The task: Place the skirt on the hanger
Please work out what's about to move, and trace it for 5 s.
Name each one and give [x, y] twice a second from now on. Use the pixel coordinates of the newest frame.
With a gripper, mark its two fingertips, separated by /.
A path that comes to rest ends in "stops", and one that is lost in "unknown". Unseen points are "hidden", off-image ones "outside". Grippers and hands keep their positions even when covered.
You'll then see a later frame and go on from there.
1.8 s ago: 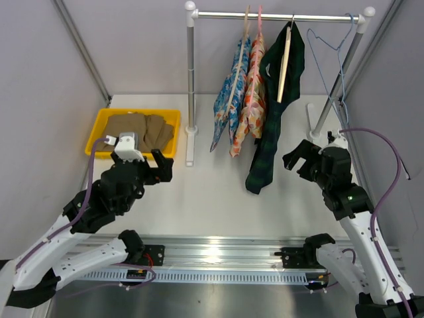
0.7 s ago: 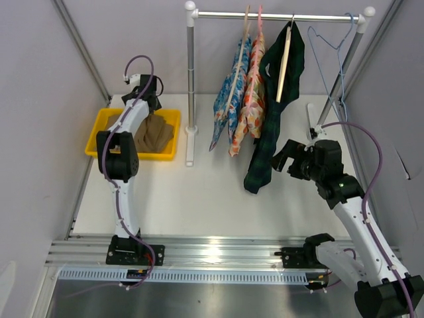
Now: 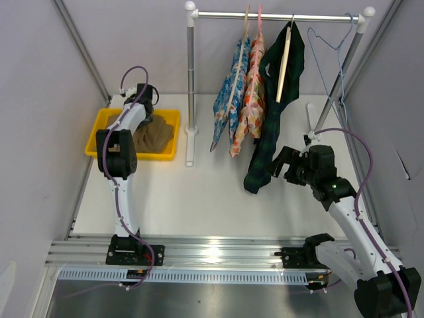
brown skirt: [139, 133] [139, 133] [147, 131] [165, 131] [174, 150] [182, 168] [188, 175] [190, 172] [195, 166] [204, 162] [215, 169]
yellow plastic tray: [133, 134] [133, 134] [133, 134] [133, 134] [133, 134] [137, 142] [140, 150] stops
robot's left gripper: [136, 129]/[142, 126] [140, 129]/[140, 129] [143, 103]/[143, 103] [153, 90]/[153, 90] [185, 176]/[185, 176] [208, 226]/[208, 226] [227, 223]/[227, 223] [213, 209]/[224, 210] [176, 186]/[185, 182] [165, 186]/[165, 186] [163, 183]/[163, 183]
robot's right gripper: [267, 167]/[285, 173] [266, 167]/[285, 172] [266, 166]/[285, 172] [267, 164]/[285, 169] [261, 167]/[280, 171] [237, 198]/[256, 199] [230, 208]/[246, 210] [229, 202]/[229, 202] [228, 150]/[228, 150] [235, 134]/[235, 134] [249, 135]/[249, 135]

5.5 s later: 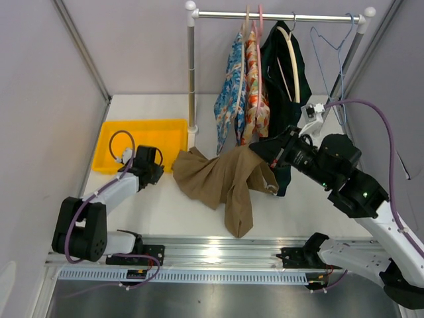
brown skirt: [225, 181] [220, 197] [220, 200] stops
robot's left gripper: [161, 173]/[161, 173] [158, 160]/[162, 155] [181, 185]/[195, 181] [182, 193]/[197, 191] [185, 188]/[202, 188] [186, 200]/[201, 202] [188, 215]/[200, 220] [189, 228]/[201, 234] [187, 230]/[201, 237] [184, 232]/[201, 240] [183, 231]/[199, 239]
robot's right gripper: [251, 144]/[251, 144] [216, 177]/[216, 177] [200, 186]/[206, 186] [197, 190]/[215, 187] [201, 190]/[221, 187] [233, 215]/[251, 213] [261, 229]/[276, 231] [261, 228]/[275, 231] [259, 216]/[262, 216] [256, 202]/[257, 202] [263, 202]/[263, 202]

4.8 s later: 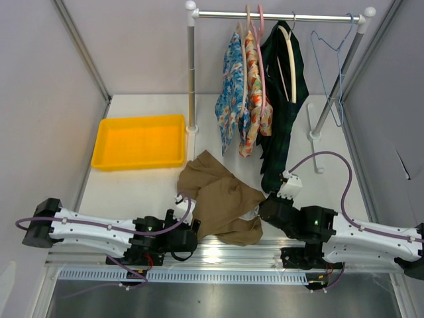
brown skirt: [218, 201] [220, 201] [221, 201] [225, 200] [232, 200] [234, 193] [231, 188] [230, 190] stops
robot's left gripper: [180, 230]/[196, 236] [186, 233]/[203, 242] [184, 231]/[201, 238] [187, 226]/[198, 230] [192, 208]/[195, 209] [202, 176]/[202, 176] [202, 144]/[202, 144] [203, 206]/[203, 206] [206, 200]/[207, 199] [196, 197]/[204, 196] [201, 171]/[209, 173]
robot's right gripper: [262, 203]/[262, 203] [263, 202]/[263, 202] [262, 200]/[262, 200] [263, 201]/[263, 201] [265, 200]/[266, 200] [277, 177]/[277, 177] [281, 139]/[282, 139] [270, 192]/[270, 192] [268, 210]/[268, 210] [265, 208]/[266, 209] [261, 210]/[273, 214]

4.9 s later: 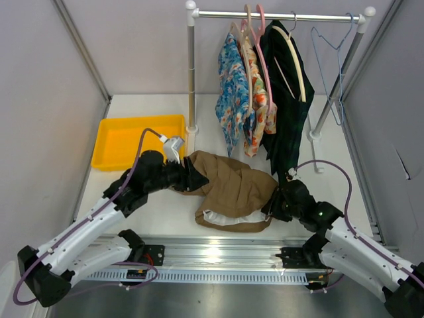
robot's left gripper: [200, 179]/[208, 180] [209, 157]/[218, 160] [212, 141]/[221, 144] [207, 142]/[216, 146] [205, 145]/[214, 150] [204, 148]/[213, 153] [203, 150]/[213, 155] [202, 150]/[212, 155] [202, 151]/[213, 156] [204, 152]/[214, 157] [206, 153]/[216, 158]
robot's right gripper: [262, 210]/[269, 212] [261, 203]/[277, 208] [279, 164]/[295, 168] [348, 55]/[368, 65] [340, 75]/[353, 83] [325, 84]/[338, 90] [331, 83]/[339, 86] [328, 76]/[337, 78] [331, 61]/[340, 63] [332, 51]/[342, 54] [337, 50]/[337, 50]

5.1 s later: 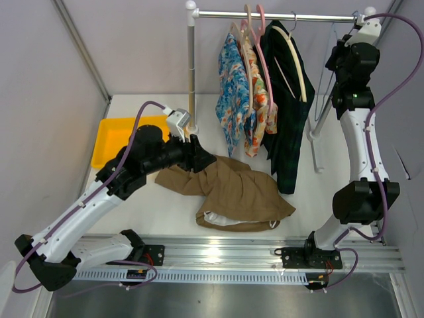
light blue wire hanger: [331, 65] [331, 63] [339, 69] [340, 102] [322, 157] [297, 196] [281, 214] [270, 226] [265, 226] [263, 226] [261, 228]
robot's left gripper: [205, 153]/[216, 158] [205, 153]/[215, 159] [204, 155]/[214, 161] [205, 158]/[215, 164] [198, 182]/[207, 186] [198, 208]/[202, 210] [200, 217]/[205, 219] [197, 213]/[203, 215] [200, 210]/[205, 212] [202, 208]/[208, 210] [202, 207]/[209, 209]
robot's right gripper: [336, 48]/[336, 48] [333, 45]/[333, 45] [340, 48]/[340, 48] [367, 74]/[367, 74] [313, 137]/[313, 137] [286, 175]/[286, 175] [271, 199]/[271, 199] [260, 215]/[260, 215] [256, 211]/[256, 211] [253, 214]/[253, 214] [248, 217]/[248, 217]

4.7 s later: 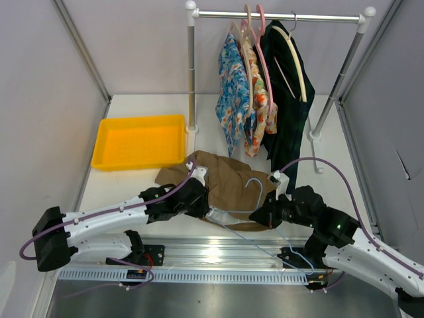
light blue wire hanger: [262, 229] [260, 228] [260, 228] [260, 228] [261, 226] [259, 225] [254, 223] [249, 224] [249, 221] stops
robot's left gripper: [203, 207]/[209, 209] [202, 207]/[208, 208] [202, 204]/[205, 205] [203, 204]/[203, 204] [200, 201]/[200, 201] [200, 202]/[200, 202] [201, 202]/[201, 202] [201, 198]/[201, 198] [189, 206]/[189, 206] [186, 211]/[189, 211] [186, 210]/[190, 210]
robot's right gripper: [250, 216]/[250, 216] [248, 214]/[248, 214] [249, 214]/[249, 214] [249, 214]/[249, 214] [253, 211]/[253, 211] [247, 212]/[247, 212] [242, 211]/[242, 211] [237, 212]/[237, 212] [236, 210]/[236, 210] stops

